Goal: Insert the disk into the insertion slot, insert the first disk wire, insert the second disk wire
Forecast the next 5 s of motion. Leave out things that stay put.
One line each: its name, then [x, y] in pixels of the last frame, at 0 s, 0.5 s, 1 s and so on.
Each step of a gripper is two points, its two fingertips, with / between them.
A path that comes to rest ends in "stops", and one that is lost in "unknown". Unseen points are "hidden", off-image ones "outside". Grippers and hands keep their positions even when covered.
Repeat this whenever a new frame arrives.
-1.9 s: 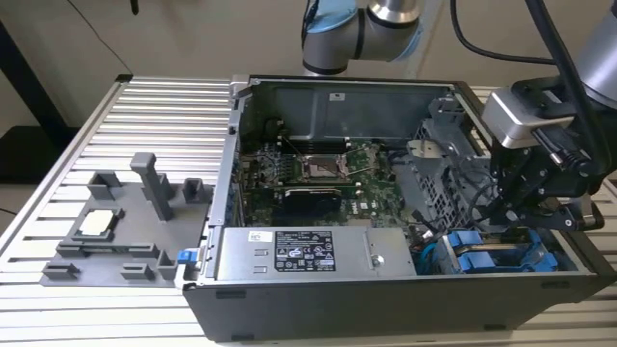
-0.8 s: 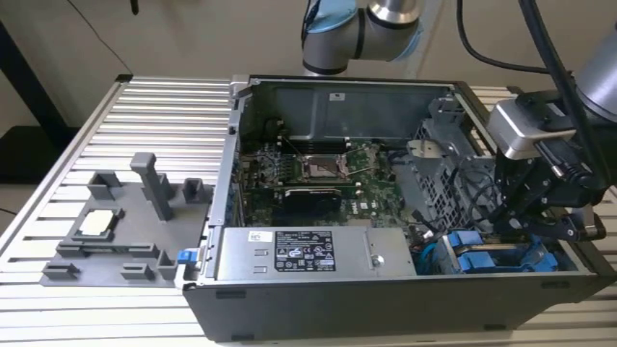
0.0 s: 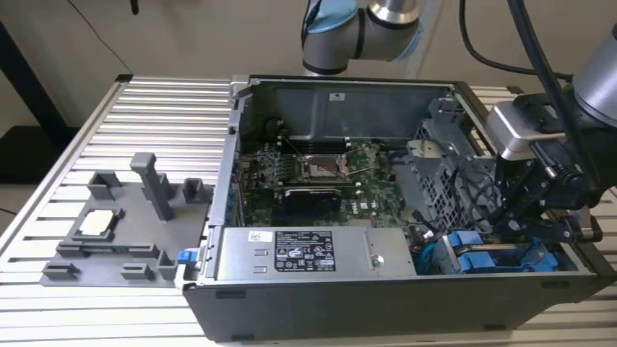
gripper: [501, 221]/[504, 226] [501, 222]/[503, 227] [502, 223]/[504, 227] [501, 223]/[503, 227] [502, 223]/[504, 228] [501, 224]/[503, 229] [500, 226]/[502, 230] [499, 225]/[502, 231] [500, 221]/[505, 231] [503, 216]/[509, 227] [512, 205]/[518, 216]

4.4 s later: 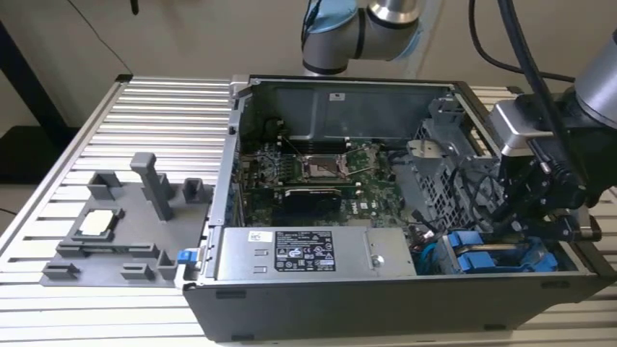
gripper: [502, 218]/[507, 228] [510, 208]/[516, 218] [517, 201]/[523, 211] [523, 195]/[529, 206] [528, 189]/[535, 201] [529, 188]/[539, 205] [531, 189]/[542, 205] [532, 190]/[543, 206] [532, 191]/[544, 207] [534, 191]/[547, 207] [538, 195]/[545, 204]

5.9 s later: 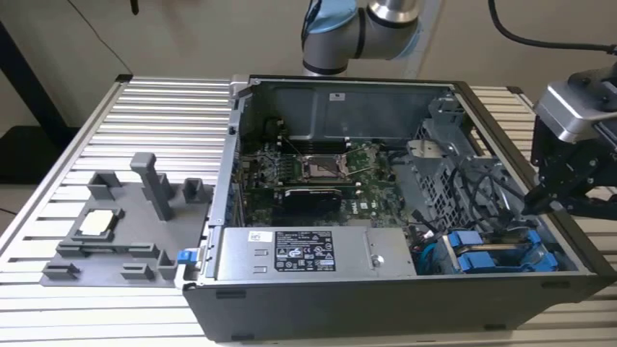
gripper: [536, 199]/[541, 206] [537, 204]/[542, 211] [537, 208]/[542, 215] [534, 209]/[538, 216] [529, 213]/[533, 219] [526, 216]/[530, 223] [524, 217]/[529, 224] [523, 218]/[527, 225] stops

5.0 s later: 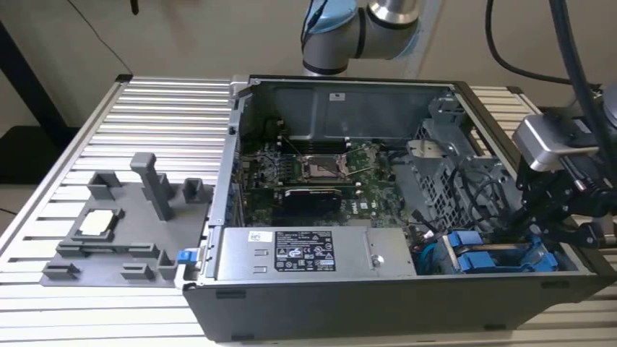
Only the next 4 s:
gripper: [520, 221]/[524, 228] [519, 222]/[523, 228] [519, 222]/[523, 228] [519, 222]/[523, 229] [517, 223]/[521, 230] [517, 224]/[521, 231] [516, 220]/[523, 232] [521, 214]/[528, 226] [525, 209]/[533, 221]

